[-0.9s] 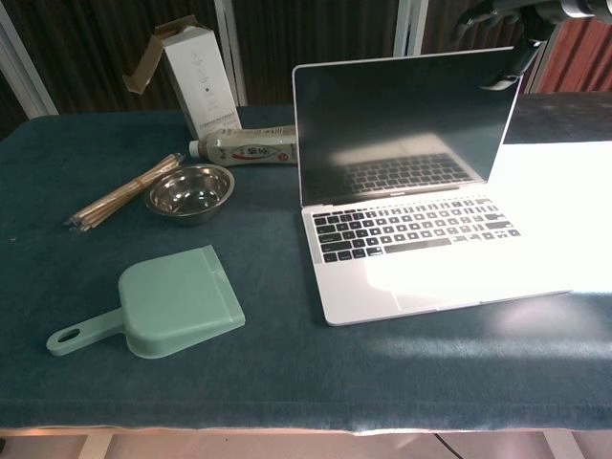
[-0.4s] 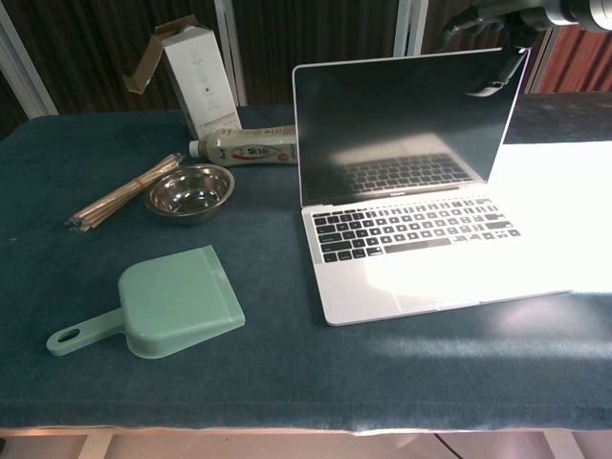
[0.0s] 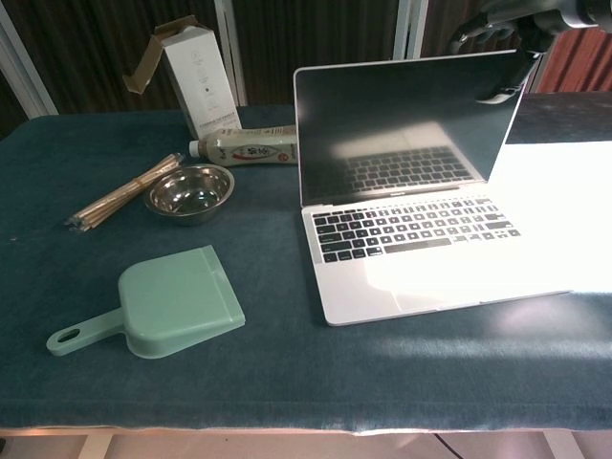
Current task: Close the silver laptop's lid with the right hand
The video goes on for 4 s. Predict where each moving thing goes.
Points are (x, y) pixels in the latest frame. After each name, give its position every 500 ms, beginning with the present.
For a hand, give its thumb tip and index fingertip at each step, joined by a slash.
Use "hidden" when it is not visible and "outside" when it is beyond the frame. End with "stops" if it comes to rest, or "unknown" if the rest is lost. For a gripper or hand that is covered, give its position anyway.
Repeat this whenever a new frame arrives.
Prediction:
silver laptop: (420, 188) (422, 196) (428, 218) (429, 242) (426, 248) stops
black five-fingered robot hand: (478, 100)/(451, 52) (494, 129)/(458, 73) (520, 176)/(462, 122) (560, 229)/(478, 176) (569, 283)/(482, 224) (568, 328)/(480, 258) (558, 341)/(483, 273) (566, 318)/(489, 244) outside

